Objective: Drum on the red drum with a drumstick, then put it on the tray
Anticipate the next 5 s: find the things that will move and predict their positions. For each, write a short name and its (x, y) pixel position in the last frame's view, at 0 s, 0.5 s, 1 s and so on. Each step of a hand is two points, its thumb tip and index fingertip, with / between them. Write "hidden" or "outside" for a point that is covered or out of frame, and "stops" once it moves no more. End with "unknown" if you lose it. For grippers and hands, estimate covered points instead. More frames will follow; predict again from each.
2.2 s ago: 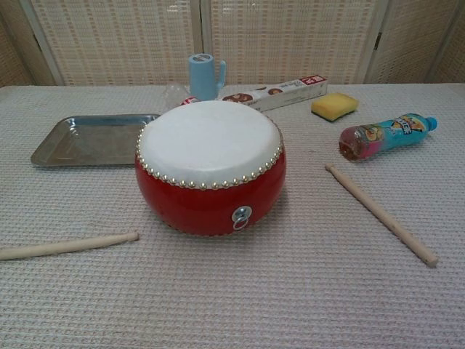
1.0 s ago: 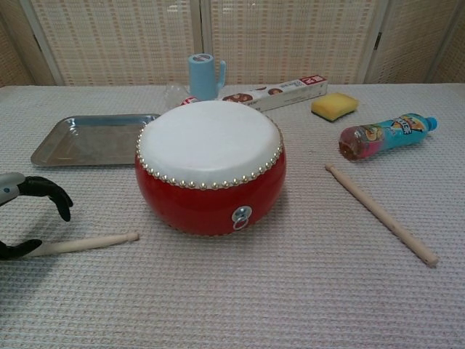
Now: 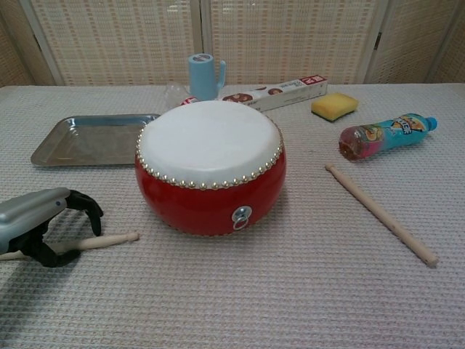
wooden drumstick: (64, 246) (74, 246) (70, 221) (52, 190) (33, 164) (32, 173) (28, 198) (35, 184) (62, 170) (78, 167) (66, 172)
left robot hand: (78, 252)/(97, 234) (78, 252)/(92, 240) (69, 228)/(78, 216) (48, 191)/(53, 175) (23, 156)/(24, 138) (28, 161)/(32, 147) (36, 164)/(49, 147) (59, 166)/(68, 147) (83, 179)/(86, 156) (91, 185)/(82, 166) (81, 180)/(68, 166)

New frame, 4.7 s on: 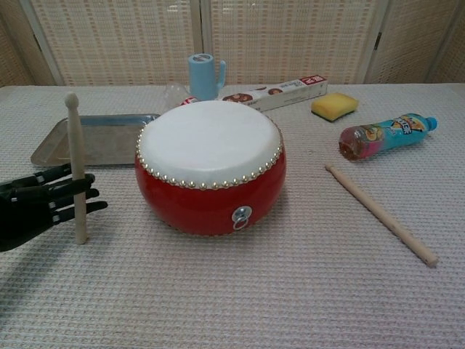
wooden drumstick: (77, 169) (59, 175) (28, 197) (36, 195) (39, 193) (40, 194) (36, 199) (39, 200) (44, 200) (30, 171) (26, 117)
left robot hand: (89, 184)/(74, 168) (75, 178)/(64, 164) (56, 169)/(48, 158) (60, 163)/(65, 164) (61, 167)/(76, 183) (72, 188)/(81, 199) (80, 216)/(79, 210) (77, 218)/(77, 212) (75, 217)/(78, 214) (62, 198)/(65, 194) (42, 150)/(50, 141)

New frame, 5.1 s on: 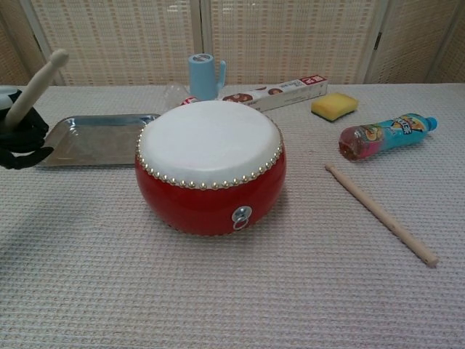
wooden drumstick: (25, 103) (86, 105) (125, 113) (127, 118) (128, 102) (130, 97) (135, 115) (137, 121) (138, 118) (136, 107) (130, 91)
left robot hand: (36, 137)/(46, 127) (85, 120)/(88, 111) (116, 123)/(118, 107) (117, 124)/(120, 107) (118, 113)/(119, 97) (119, 109)/(120, 93) (124, 123)/(127, 107) (124, 128)/(128, 112) (126, 125)/(129, 108) (124, 116)/(126, 100) (120, 104)/(120, 86)

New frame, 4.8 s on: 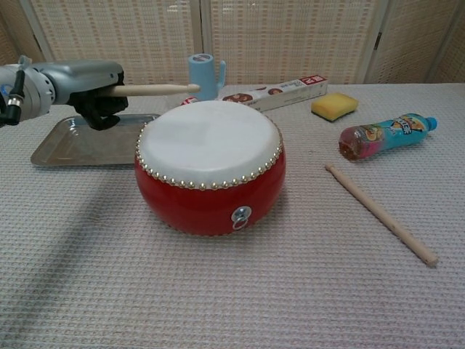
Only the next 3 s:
wooden drumstick: (134, 91) (126, 91) (95, 80) (105, 104) (114, 111) (116, 139) (117, 143)
left robot hand: (122, 103)/(122, 86) (117, 104)/(117, 87) (85, 93)/(84, 77) (89, 111)/(93, 98) (93, 116)/(113, 103) (94, 123)/(115, 83) (61, 105)/(81, 58)

